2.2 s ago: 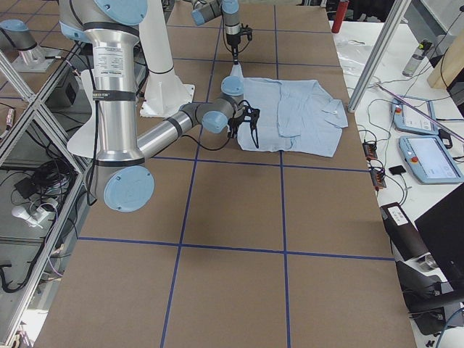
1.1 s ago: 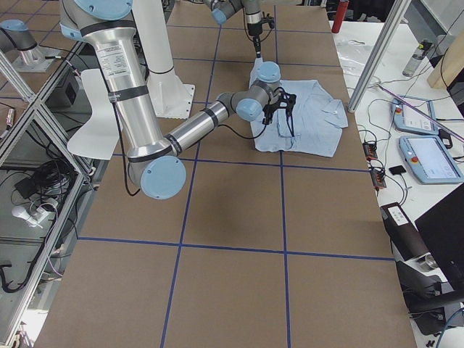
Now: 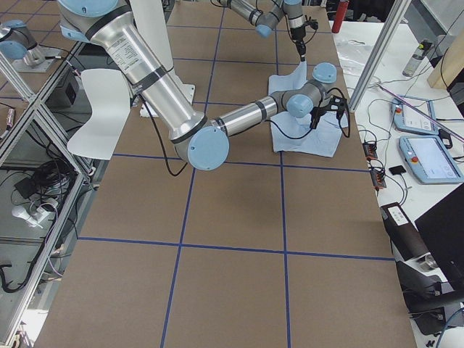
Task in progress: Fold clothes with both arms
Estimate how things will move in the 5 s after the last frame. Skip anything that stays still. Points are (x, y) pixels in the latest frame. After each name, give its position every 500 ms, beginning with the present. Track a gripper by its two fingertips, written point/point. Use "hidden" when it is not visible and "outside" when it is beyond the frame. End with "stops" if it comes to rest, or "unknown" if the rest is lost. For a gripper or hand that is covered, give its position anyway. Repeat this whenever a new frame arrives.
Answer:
robot's left gripper: (303, 62)/(303, 62) (309, 63)/(309, 63) (311, 65)/(312, 65) (313, 65)/(313, 66) (311, 62)/(314, 66) (307, 59)/(312, 63) (306, 59)/(311, 63) (305, 60)/(310, 63) stops
robot's right gripper: (313, 128)/(313, 128) (318, 132)/(318, 132) (322, 134)/(322, 134) (325, 134)/(325, 135) (326, 127)/(323, 138) (309, 130)/(306, 145) (292, 137)/(289, 152) (284, 140)/(282, 153) (281, 144)/(279, 153) (279, 146)/(278, 150) (275, 149)/(275, 149)

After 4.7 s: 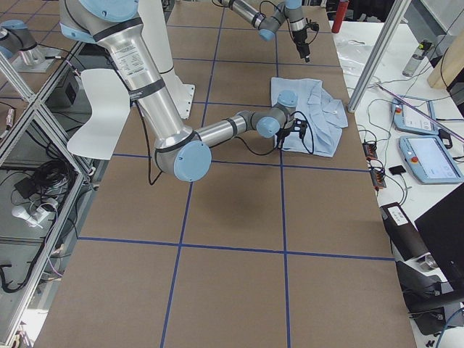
light blue shirt: (307, 117) (295, 124) (281, 131) (248, 133) (236, 134) (231, 134) stops
robot's left gripper: (302, 59)/(307, 62) (302, 58)/(307, 62) (299, 55)/(304, 58) (297, 54)/(303, 57) (298, 54)/(303, 56) (286, 60)/(290, 62) (264, 68)/(269, 70) (254, 77)/(261, 82) (253, 88)/(259, 94) (251, 93)/(256, 100) (250, 94)/(255, 100)
robot's right gripper: (278, 148)/(278, 148) (265, 148)/(265, 148) (229, 143)/(229, 144) (189, 126)/(189, 126) (172, 122)/(172, 122) (198, 107)/(200, 121) (229, 106)/(230, 122) (242, 114)/(246, 129) (248, 111)/(252, 125) stops

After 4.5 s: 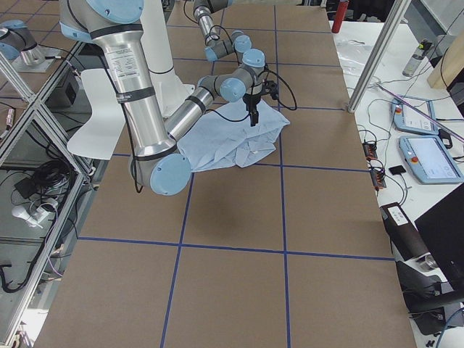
light blue shirt: (230, 134) (230, 134) (230, 134) (230, 134) (233, 131) (244, 124) (256, 117) (262, 115) (267, 113) stops
robot's left gripper: (251, 93)/(257, 99) (250, 94)/(255, 100) (250, 95)/(254, 100) (252, 97)/(253, 98) (258, 93)/(258, 93) (275, 82)/(275, 82) (293, 85)/(293, 85) (309, 87)/(309, 87) (312, 87)/(312, 87) (312, 81)/(315, 85) (297, 68)/(300, 74)

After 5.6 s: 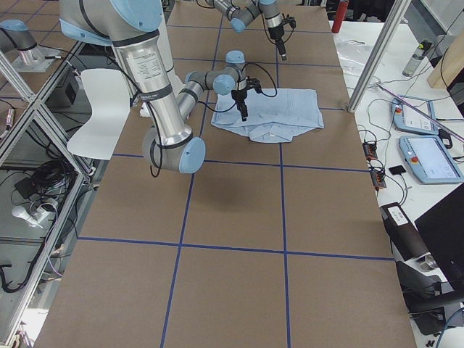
robot's left gripper: (280, 54)/(283, 60) (278, 55)/(280, 60) (276, 57)/(278, 63) (274, 59)/(277, 65) (271, 62)/(274, 68) (271, 63)/(273, 69) (269, 63)/(272, 69) (245, 76)/(249, 81) (225, 83)/(229, 87) (218, 88)/(221, 92) (218, 89)/(221, 93)
robot's right gripper: (238, 111)/(243, 121) (233, 115)/(239, 124) (234, 118)/(240, 127) (238, 122)/(244, 131) (245, 131)/(251, 140) (253, 129)/(261, 138) (254, 116)/(262, 125) (245, 106)/(251, 118) (242, 103)/(246, 116) stops

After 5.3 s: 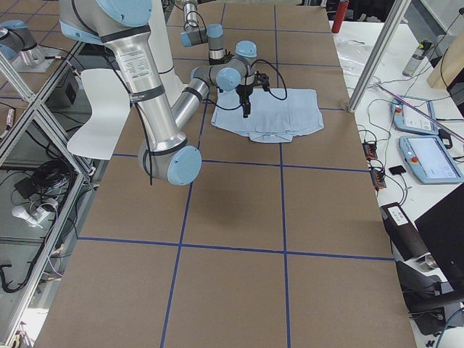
robot's right gripper: (241, 104)/(245, 117) (241, 104)/(245, 117) (241, 104)/(245, 117) (241, 104)/(245, 117) (241, 105)/(245, 118) (237, 101)/(235, 115) (231, 109)/(223, 120) (231, 115)/(218, 123) (222, 118)/(210, 125) stops

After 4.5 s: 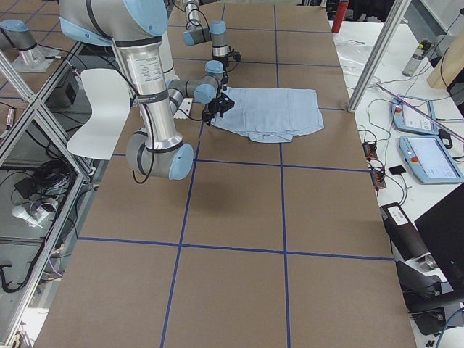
light blue shirt: (268, 114) (268, 114) (268, 114) (268, 114) (268, 114) (268, 114) (268, 114) (268, 113) (264, 112) (252, 110) (241, 109)
robot's left gripper: (225, 91)/(225, 91) (225, 91)/(225, 91) (225, 91)/(225, 91) (225, 91)/(225, 91) (225, 91)/(225, 91) (225, 91)/(225, 91) (225, 91)/(225, 91) (225, 88)/(225, 88) (218, 77)/(218, 77) (208, 59)/(208, 59) (204, 52)/(204, 52)
robot's right gripper: (221, 118)/(209, 125) (221, 118)/(209, 126) (221, 118)/(209, 126) (222, 118)/(210, 126) (221, 118)/(210, 126) (220, 119)/(213, 124) (220, 120)/(218, 121) (221, 113)/(220, 113) (216, 103)/(216, 103) (202, 86)/(202, 86) (207, 81)/(206, 81)

